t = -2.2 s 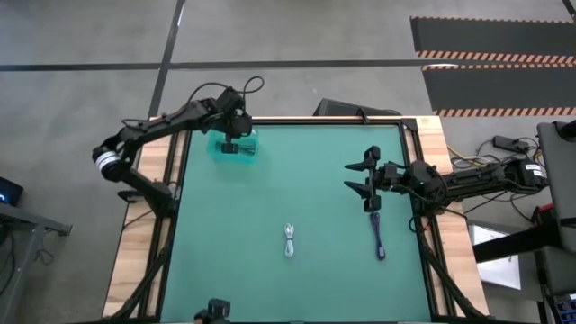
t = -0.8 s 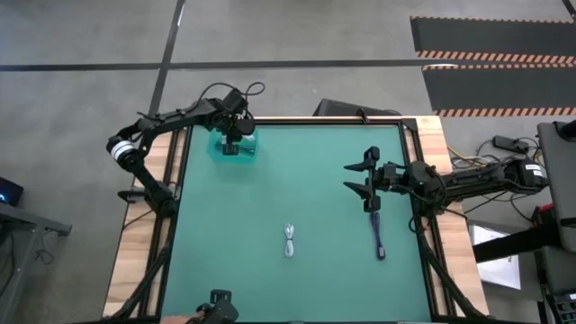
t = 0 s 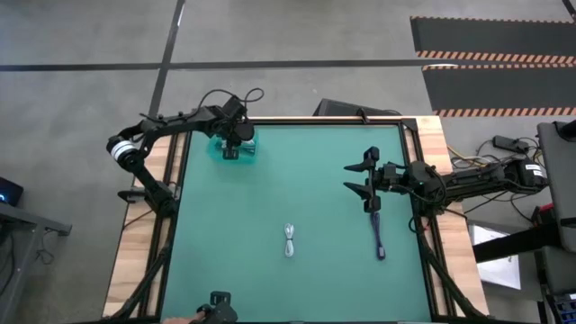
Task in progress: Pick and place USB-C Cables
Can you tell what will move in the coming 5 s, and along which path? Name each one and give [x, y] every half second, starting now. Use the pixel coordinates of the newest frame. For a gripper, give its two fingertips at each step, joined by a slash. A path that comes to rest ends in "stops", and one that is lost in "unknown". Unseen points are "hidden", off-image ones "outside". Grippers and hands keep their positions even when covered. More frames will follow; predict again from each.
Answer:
robot's left gripper: [242, 139]/[242, 140] [242, 139]/[242, 140] [242, 139]/[242, 140] [243, 139]/[243, 140] [243, 133]/[242, 139] [250, 126]/[253, 133] [262, 150]/[264, 157] [263, 155]/[265, 162] stops
robot's right gripper: [344, 181]/[344, 168] [343, 182]/[343, 169] [343, 182]/[343, 169] [343, 182]/[343, 169] [343, 181]/[342, 169] [341, 175]/[341, 166] [333, 185]/[334, 178] [336, 198]/[339, 191] [338, 218]/[342, 213] [346, 223]/[353, 217] [363, 226]/[373, 221]

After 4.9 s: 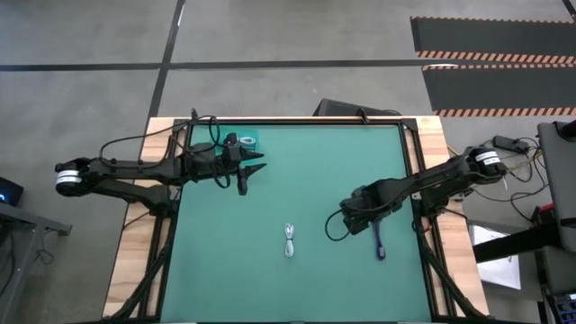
dark purple bundled USB-C cable: [378, 236] [378, 236] [378, 236] [377, 237] [365, 228] [342, 213] [307, 195] [292, 191] [291, 188] stops
robot's left gripper: [264, 155]/[266, 162] [264, 155]/[266, 162] [264, 155]/[266, 162] [264, 155]/[266, 162] [264, 156]/[266, 163] [272, 168]/[273, 176] [279, 187]/[279, 195] [282, 187]/[282, 195] [288, 186]/[289, 194] [289, 178]/[290, 185] [292, 182]/[293, 190]
robot's right gripper: [363, 224]/[372, 219] [370, 237]/[380, 232] [372, 240]/[382, 235] [371, 237]/[377, 235] [369, 233]/[369, 233] [340, 214]/[340, 214] [303, 194]/[303, 194] [288, 191]/[288, 191] [287, 188]/[287, 188] stops

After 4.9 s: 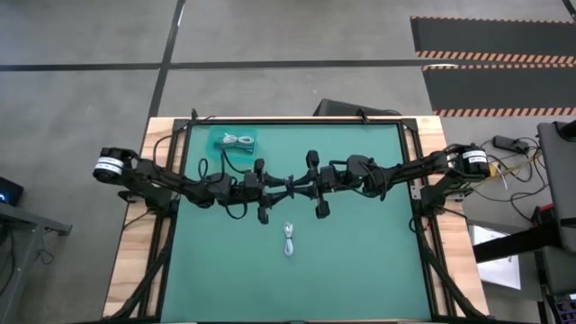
dark purple bundled USB-C cable: [290, 186] [290, 185] [287, 183] [285, 181] [277, 174] [260, 163] [243, 151] hidden [231, 140] stops
robot's left gripper: [292, 182]/[293, 190] [292, 185]/[293, 187] [292, 186]/[292, 187] [291, 185]/[291, 186] [276, 173]/[277, 174] [257, 159]/[258, 160] [234, 148]/[234, 149] [226, 140]/[226, 141] stops
robot's right gripper: [288, 187]/[288, 187] [287, 186]/[287, 185] [287, 185]/[287, 179] [292, 187]/[291, 174] [307, 183]/[306, 170] [314, 184]/[313, 171] [315, 186]/[314, 173] stops

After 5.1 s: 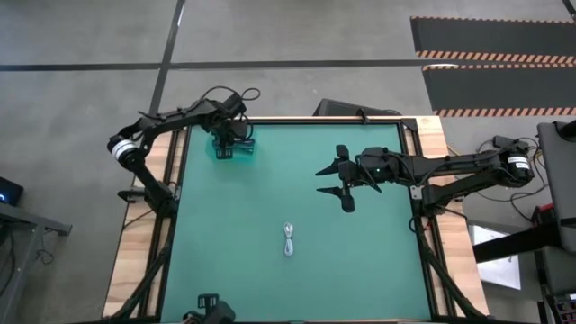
robot's left gripper: [231, 141]/[231, 142] [230, 141]/[230, 142] [229, 140]/[229, 141] [229, 138]/[229, 142] [234, 136]/[235, 139] [263, 161]/[263, 165] [279, 196]/[279, 200] [275, 203]/[275, 208] [269, 213]/[269, 218] stops
robot's right gripper: [317, 188]/[316, 176] [317, 188]/[316, 176] [317, 188]/[316, 176] [317, 189]/[316, 176] [317, 189]/[316, 177] [315, 194]/[314, 182] [305, 211]/[307, 202] [300, 230]/[304, 222] [298, 241]/[303, 231] [297, 250]/[295, 238] [292, 250]/[288, 240]

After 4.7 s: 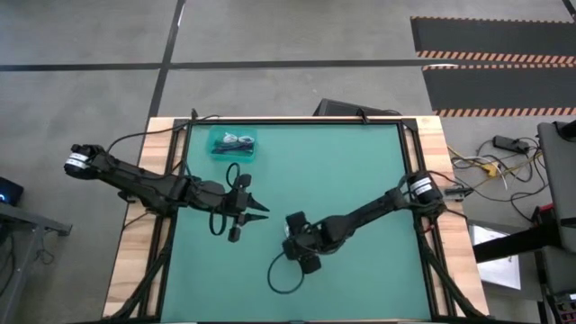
white bundled USB-C cable with black tie: [289, 239] [284, 241] [281, 244] [284, 242] [287, 240] [290, 238] [289, 226] [288, 217] [288, 214] stops
robot's left gripper: [268, 211]/[268, 216] [268, 211]/[268, 216] [269, 211]/[268, 216] [269, 211]/[268, 216] [269, 211]/[268, 216] [270, 210]/[270, 215] [280, 211]/[280, 216] [288, 213]/[287, 221] [294, 211]/[292, 224] [300, 212]/[299, 223] [300, 217]/[299, 219]
robot's right gripper: [293, 250]/[290, 239] [289, 250]/[284, 240] [283, 253]/[279, 242] [280, 254]/[278, 249] [281, 247]/[281, 247] [281, 236]/[281, 236] [284, 225]/[284, 225] [286, 219]/[286, 219] [285, 212]/[285, 212] stops

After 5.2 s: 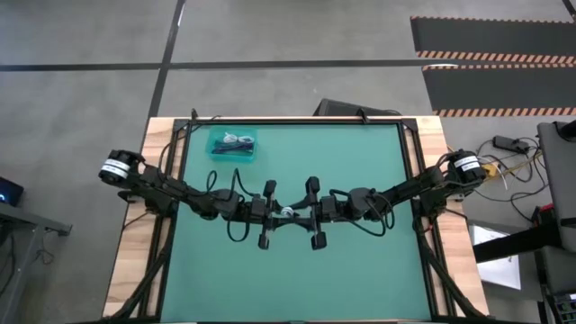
white bundled USB-C cable with black tie: [287, 212] [289, 210] [285, 198] [267, 176] [241, 154] hidden hidden hidden [234, 138] stops
robot's left gripper: [299, 217]/[299, 219] [299, 214]/[299, 215] [292, 200]/[292, 202] [271, 180]/[271, 181] [243, 152]/[243, 153] [226, 142]/[226, 143] [225, 137]/[225, 138] [228, 136]/[228, 137] [229, 141]/[229, 142] stops
robot's right gripper: [285, 216]/[284, 209] [291, 216]/[291, 201] [305, 211]/[305, 197] [313, 205]/[313, 191] stops

